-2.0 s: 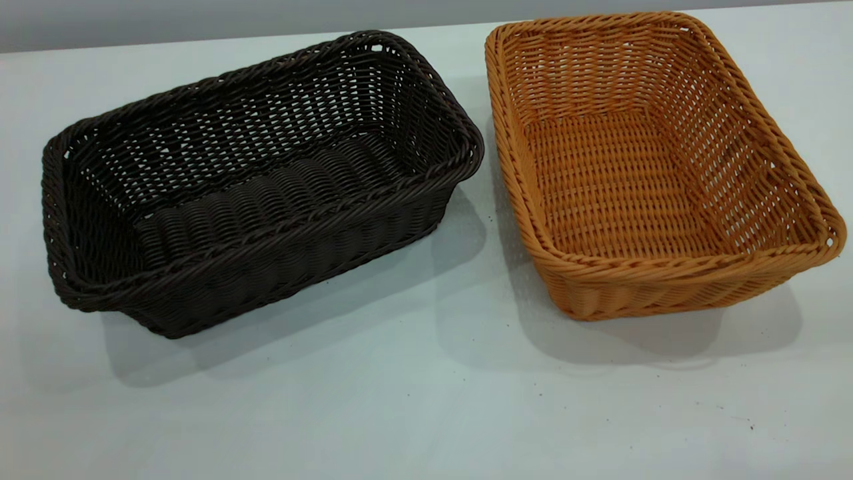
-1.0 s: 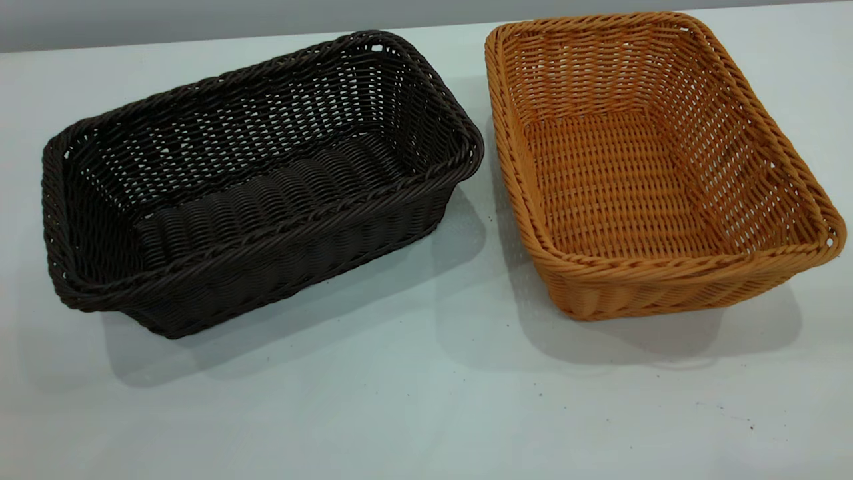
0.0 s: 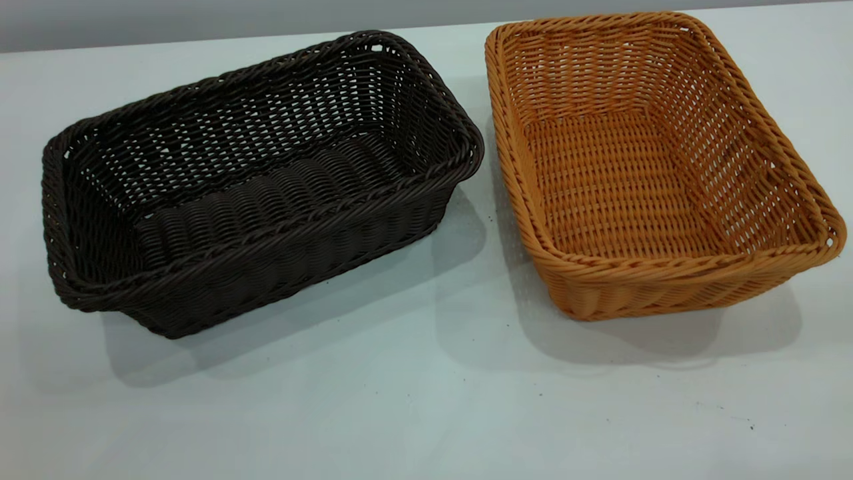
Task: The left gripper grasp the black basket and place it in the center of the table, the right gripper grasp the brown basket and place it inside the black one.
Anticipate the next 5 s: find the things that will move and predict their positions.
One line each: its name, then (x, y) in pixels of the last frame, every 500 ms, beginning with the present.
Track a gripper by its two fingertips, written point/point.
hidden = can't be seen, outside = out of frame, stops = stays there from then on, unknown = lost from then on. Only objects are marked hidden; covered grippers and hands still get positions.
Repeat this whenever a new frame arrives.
right gripper: outside outside outside outside outside (689, 175)/(709, 287) (624, 205)/(652, 305) (609, 228)/(641, 316) (641, 229)/(673, 312) (628, 223)/(656, 302) (648, 247)/(666, 329)

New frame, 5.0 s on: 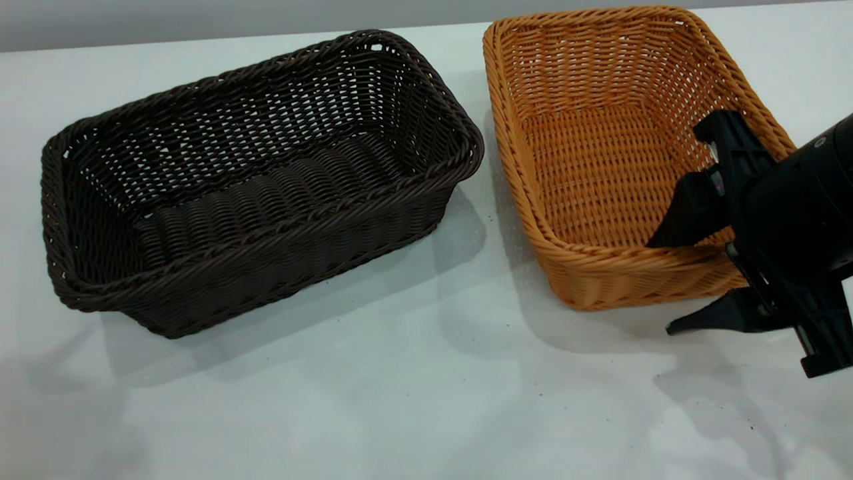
black wicker basket: (263, 184) (263, 184) (263, 184) (263, 184) (263, 184) (263, 184) (267, 185) (326, 195) (368, 228) (356, 228) (349, 240)
brown wicker basket: (650, 159) (642, 160) (653, 114) (683, 34) (687, 8) (682, 3) hidden hidden hidden hidden hidden
left gripper: outside outside outside (111, 175)/(126, 143) (206, 244)/(206, 201) (257, 264)/(242, 209) (267, 279)/(257, 229) (271, 303)/(275, 262) (287, 351)/(293, 317) (293, 352)/(296, 317) (293, 358)/(291, 291)
right gripper: (648, 247)/(666, 329) (667, 255)/(675, 303) (722, 191)/(728, 223) (765, 109)/(776, 139) outside outside outside outside outside outside outside

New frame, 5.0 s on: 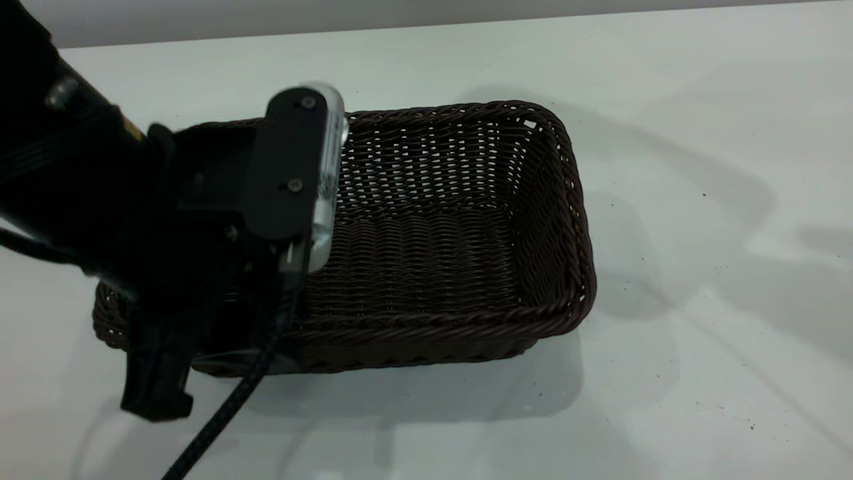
brown wicker basket: hidden hidden hidden (377, 60) (331, 82) (322, 110) (311, 151) (333, 156) (346, 173) (342, 182) (338, 188)
left gripper: (291, 364)/(291, 304) (282, 245)/(272, 124) (251, 137)/(247, 3) outside outside outside outside outside outside outside outside
right gripper: outside outside outside (629, 36)/(682, 37) (577, 68)/(629, 68) (558, 100)/(610, 99) (537, 139)/(587, 136) (550, 142)/(598, 140) (556, 161)/(602, 156) (551, 176)/(598, 172) (540, 172)/(598, 179)

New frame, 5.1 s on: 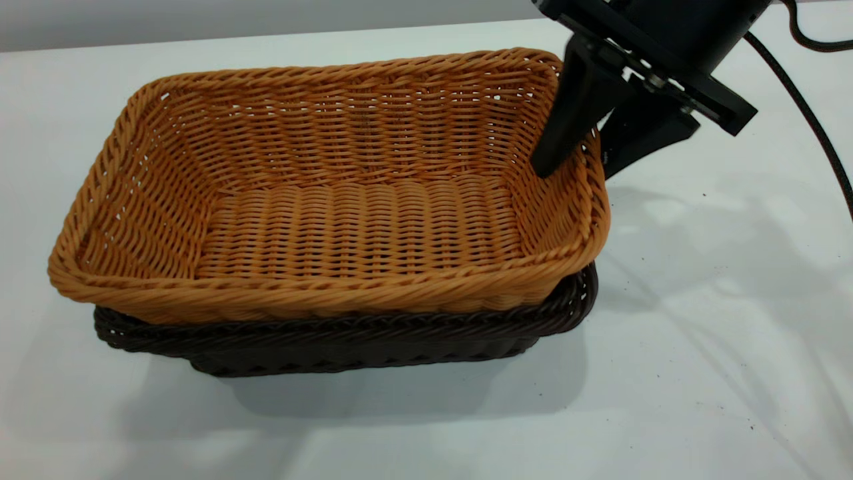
right gripper: (538, 171)/(598, 180) (551, 81)/(632, 117) outside outside outside outside outside outside outside outside outside

